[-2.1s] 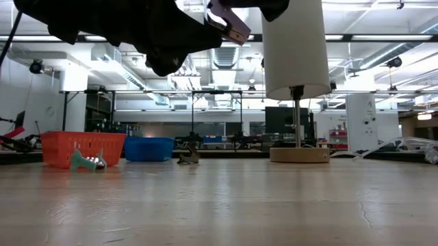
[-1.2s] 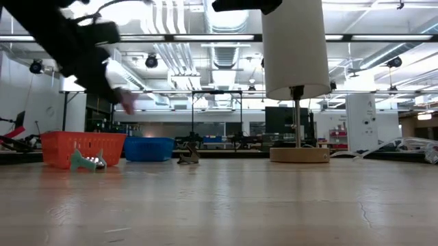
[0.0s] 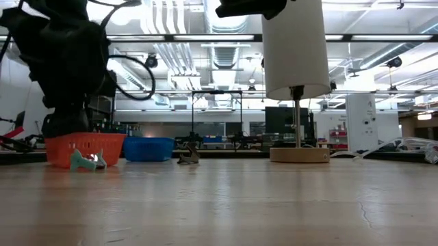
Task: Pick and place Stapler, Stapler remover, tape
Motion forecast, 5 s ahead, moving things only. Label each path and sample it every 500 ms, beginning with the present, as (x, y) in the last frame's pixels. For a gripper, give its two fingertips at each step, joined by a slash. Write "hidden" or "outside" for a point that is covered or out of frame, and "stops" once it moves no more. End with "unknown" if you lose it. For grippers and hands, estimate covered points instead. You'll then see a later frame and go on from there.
green staple remover: (88, 161) (88, 161) (91, 161) (100, 161) (99, 161) (101, 156) (107, 126) hidden hidden hidden hidden
robot's left gripper: (87, 129)/(87, 134) (104, 123)/(98, 127) (78, 146)/(69, 151) (92, 139)/(82, 145) (93, 148)/(83, 155) (87, 156)/(86, 157) (110, 120)/(110, 120) (89, 107)/(89, 108) (79, 128)/(79, 129) (91, 119)/(92, 121) (148, 94)/(152, 93)
robot's right gripper: (221, 2)/(219, 13) (221, 3)/(219, 14) (224, 9)/(222, 18) (223, 9)/(222, 17) (223, 10)/(222, 17) (223, 10)/(222, 17) (223, 11)/(222, 17) (224, 12)/(222, 17) (223, 12)/(222, 16) (225, 16)/(224, 21) (225, 17)/(224, 21)

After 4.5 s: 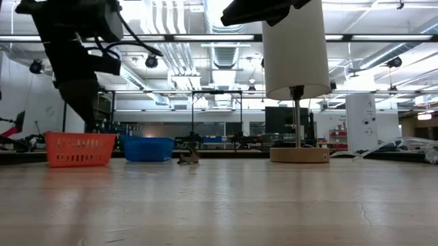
brown staple remover: (190, 156) (190, 156) (190, 156) (190, 156) (190, 156) (189, 156) (180, 152) (134, 106) (88, 109) (87, 133) hidden
robot's left gripper: (91, 119)/(92, 121) (148, 94)/(152, 93) (186, 116)/(188, 120) (199, 129)/(198, 135) (196, 137)/(195, 143) (193, 143)/(193, 145) (184, 139)/(184, 139) (142, 93)/(142, 93) (97, 93)/(97, 93) (91, 114)/(90, 115) (137, 93)/(136, 93)
robot's right gripper: (225, 16)/(224, 21) (225, 17)/(224, 21) (226, 17)/(224, 21) (227, 20)/(225, 24) (227, 22)/(226, 25) (227, 22)/(226, 25) (228, 23)/(227, 26) (229, 27)/(228, 29) (227, 23)/(226, 26) (227, 24)/(226, 27) (226, 30)/(225, 33)

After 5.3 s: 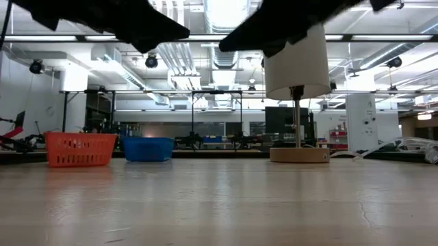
robot's left gripper: (186, 33)/(186, 33) (160, 48)/(159, 48) (132, 60)/(132, 60) (119, 59)/(118, 58) (105, 48)/(104, 47) (108, 60)/(107, 59) stops
robot's right gripper: (221, 46)/(221, 46) (272, 44)/(272, 44) (326, 35)/(326, 35) (336, 42)/(336, 42) (344, 33)/(344, 33) (341, 54)/(341, 54) stops

